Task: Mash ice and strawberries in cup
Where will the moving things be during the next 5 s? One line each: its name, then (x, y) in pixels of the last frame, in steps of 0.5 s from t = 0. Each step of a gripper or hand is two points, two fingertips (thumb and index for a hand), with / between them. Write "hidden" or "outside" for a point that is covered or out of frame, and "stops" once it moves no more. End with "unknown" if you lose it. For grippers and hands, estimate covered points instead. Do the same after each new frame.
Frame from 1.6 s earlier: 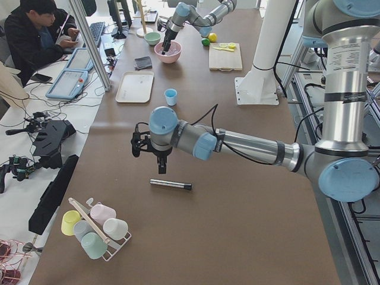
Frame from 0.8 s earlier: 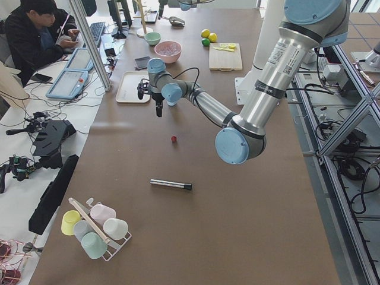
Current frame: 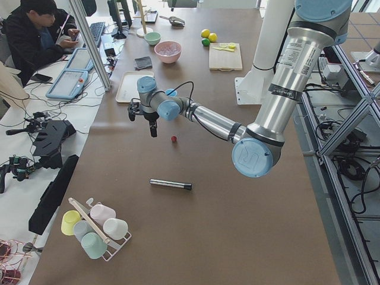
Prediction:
small red strawberry: (174, 139) (174, 139) (174, 139) (174, 139) (174, 139) (173, 136) (168, 120) (166, 112) hidden hidden hidden
hand on the left: (71, 39)/(78, 42) (71, 39)/(78, 42) (71, 39)/(78, 42) (62, 46)/(67, 48) (49, 54)/(52, 57) (38, 62)/(40, 66) (34, 68)/(35, 71) (32, 64)/(34, 66) (32, 50)/(36, 51) (32, 41)/(37, 41) (31, 45)/(37, 47)
hand on the right: (74, 36)/(79, 31) (74, 36)/(79, 31) (74, 36)/(79, 31) (73, 36)/(79, 32) (73, 36)/(78, 34) (70, 36)/(75, 35) (58, 35)/(62, 37) (46, 27)/(51, 30) (37, 13)/(42, 15) (33, 3)/(38, 6) (48, 14)/(50, 21)
robot's left gripper: (155, 136)/(154, 123) (160, 139)/(159, 126) (164, 140)/(164, 128) (169, 142)/(170, 130) (171, 142)/(172, 131) (173, 140)/(173, 136) (169, 129)/(170, 125) (165, 101)/(165, 97) (169, 94)/(169, 91) (168, 98)/(167, 88) (160, 134)/(161, 121)
robot's right gripper: (172, 12)/(173, 8) (180, 13)/(180, 10) (184, 14)/(184, 10) (186, 14)/(185, 9) (185, 12)/(185, 8) stops

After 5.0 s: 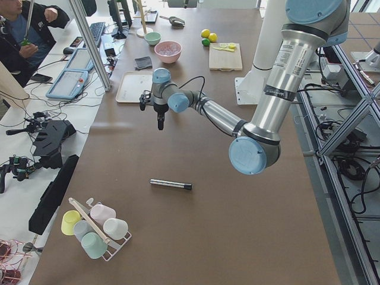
steel muddler with black tip: (171, 184) (171, 184) (171, 184) (171, 184) (168, 177) (162, 165) (155, 144) (147, 106) (141, 70) (150, 74) (158, 78)
hand on the left: (30, 45)/(37, 47) (36, 47)/(42, 49) (42, 48)/(47, 51) (44, 48)/(50, 51) stops
hand on the right: (47, 13)/(49, 21) (59, 22)/(62, 26) (71, 31)/(75, 31) (74, 33)/(79, 33) stops
robot's left gripper: (161, 130)/(162, 117) (154, 182)/(157, 167) (156, 192)/(159, 177) (158, 189)/(160, 178) (160, 187)/(161, 182) (159, 180)/(160, 176) (138, 140)/(140, 135) (124, 85)/(127, 81) (133, 63)/(137, 59) (151, 64)/(154, 61) (157, 74)/(160, 71)

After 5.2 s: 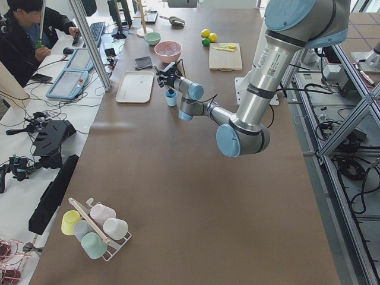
steel muddler with black tip: (163, 80) (163, 81) (163, 82) (163, 83) (158, 82) (148, 80) (152, 103) (165, 141) (177, 179) (181, 190) (183, 194)
hand on the left: (45, 48)/(51, 50) (45, 48)/(51, 50) (45, 48)/(51, 50) (45, 48)/(51, 50) (44, 48)/(50, 51) (43, 48)/(49, 51) (47, 45)/(54, 48) (56, 41)/(63, 44) (65, 38)/(73, 40) stops
robot's left gripper: (157, 75)/(160, 72) (158, 78)/(161, 75) (152, 71)/(155, 68) (157, 76)/(160, 73) (158, 80)/(161, 77) (145, 71)/(147, 67) (133, 99)/(134, 94) (150, 146)/(151, 141) (167, 186)/(168, 181) (168, 193)/(170, 183) (151, 196)/(156, 177)
robot's right gripper: (188, 4)/outside (189, 3)/outside (189, 2)/outside (189, 2)/outside (189, 2)/outside (189, 2)/outside (188, 0)/outside outside outside stops

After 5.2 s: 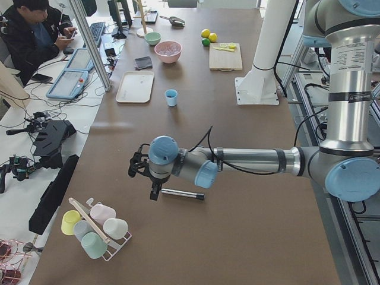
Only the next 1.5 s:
robot's left gripper: (156, 195)/(162, 174) (161, 191)/(168, 170) (160, 189)/(165, 167) (167, 198)/(173, 176)

